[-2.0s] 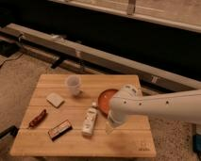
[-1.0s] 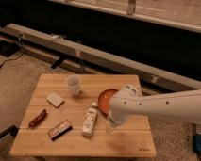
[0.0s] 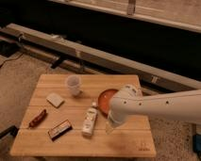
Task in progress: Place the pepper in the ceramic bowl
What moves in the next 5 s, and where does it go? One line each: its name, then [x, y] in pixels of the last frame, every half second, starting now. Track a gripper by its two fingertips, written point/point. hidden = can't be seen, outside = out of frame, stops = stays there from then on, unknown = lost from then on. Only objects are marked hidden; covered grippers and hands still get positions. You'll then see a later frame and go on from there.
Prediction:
robot's right gripper: [107, 134]/[120, 121] [107, 134]/[119, 121] [94, 134]/[102, 116] [78, 137]/[82, 117] [62, 139]/[63, 118] [51, 140]/[51, 119] [51, 140]/[51, 119] [50, 139]/[48, 119] [44, 133]/[39, 114] [41, 128]/[33, 112] [41, 126]/[32, 112]

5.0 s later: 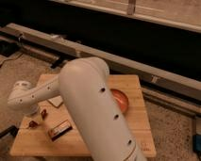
dark red pepper: [38, 119] [38, 119] [38, 119] [36, 118] [34, 114] [37, 103] [44, 94] [51, 85] [55, 82] [58, 84] [65, 92]
robot's right gripper: [41, 126]/[32, 112] [41, 126]/[33, 113] [40, 126]/[34, 117] [37, 124]/[36, 123] [33, 119]/[32, 118] [37, 105]/[36, 104] [47, 93]/[47, 92] [50, 88]/[50, 87] [54, 85]/[54, 84] [56, 86]/[56, 85] [65, 95]/[65, 94]

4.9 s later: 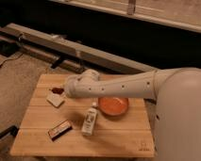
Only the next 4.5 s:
dark red pepper: [62, 91] [78, 95] [79, 95] [83, 95] [91, 93] [100, 93] [107, 93] [109, 94] [111, 98] [112, 101]
robot's right gripper: [61, 94]/[61, 93] [77, 98]/[77, 97] [79, 98]/[79, 97] [81, 98]/[81, 97] [90, 95]/[90, 94] [98, 94]/[99, 93] [106, 96]/[108, 92] [105, 103]/[111, 88] [105, 106]/[108, 88] [106, 107]/[109, 89]

